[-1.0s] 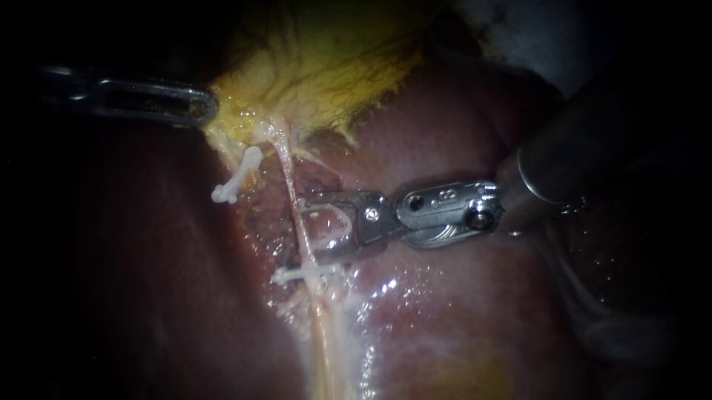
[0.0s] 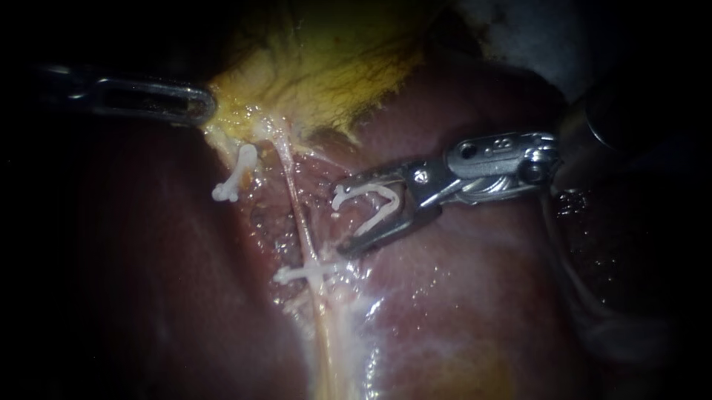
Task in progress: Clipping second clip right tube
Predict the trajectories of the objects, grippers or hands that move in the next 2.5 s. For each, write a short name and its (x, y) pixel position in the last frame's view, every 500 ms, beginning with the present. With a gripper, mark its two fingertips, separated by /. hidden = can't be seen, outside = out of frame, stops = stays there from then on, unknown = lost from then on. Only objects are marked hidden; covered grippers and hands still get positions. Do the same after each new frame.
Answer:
white surgical clip: (367, 208) (346, 218) (318, 234) (309, 240) (299, 245) (291, 249)
right gripper: (336, 187)/(339, 252) (317, 204)/(323, 263) (288, 228)/(293, 274) (275, 238)/(280, 273) (262, 249)/(267, 272) (251, 258)/(257, 271)

